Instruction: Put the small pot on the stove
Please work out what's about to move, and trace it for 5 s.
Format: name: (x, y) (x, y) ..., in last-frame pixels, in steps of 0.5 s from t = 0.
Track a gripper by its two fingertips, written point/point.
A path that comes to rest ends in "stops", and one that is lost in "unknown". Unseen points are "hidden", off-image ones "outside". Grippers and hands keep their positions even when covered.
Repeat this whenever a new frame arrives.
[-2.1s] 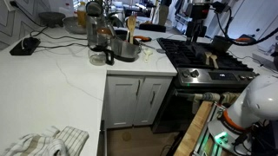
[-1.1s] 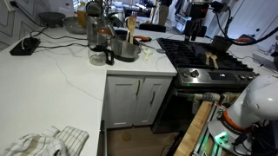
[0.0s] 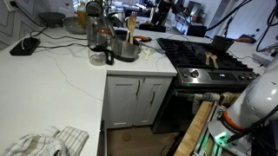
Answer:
small dark pot with orange handle: (128, 37) (128, 37) (128, 37) (128, 37) (128, 37) (128, 37) (127, 37) (128, 35) (134, 32) (140, 29) (149, 30)
gripper: (158, 26)/(152, 29) (152, 28)/(146, 30) (150, 28)/(144, 30) (144, 34)/(138, 37) (140, 37)/(134, 40) (136, 38)/(133, 40) (135, 38)/(133, 40) (133, 35)/(131, 36) (135, 33)/(133, 34) (146, 29)/(144, 29) (165, 29)/(162, 29)

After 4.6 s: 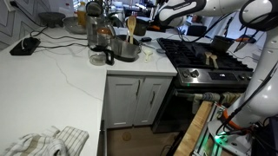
small dark pot with orange handle: (141, 28) (151, 31) (162, 34) (170, 36) (174, 37) (179, 36) (181, 38) (180, 38) stops
gripper: (150, 28)/(147, 28) (169, 29)/(166, 29) (178, 32)/(174, 31) (175, 36)/(171, 35) (178, 36)/(175, 35) (182, 37)/(179, 36) (183, 38)/(180, 37) (182, 37)/(179, 37) (181, 39)/(177, 39) (180, 32)/(171, 30) (173, 32)/(163, 29)

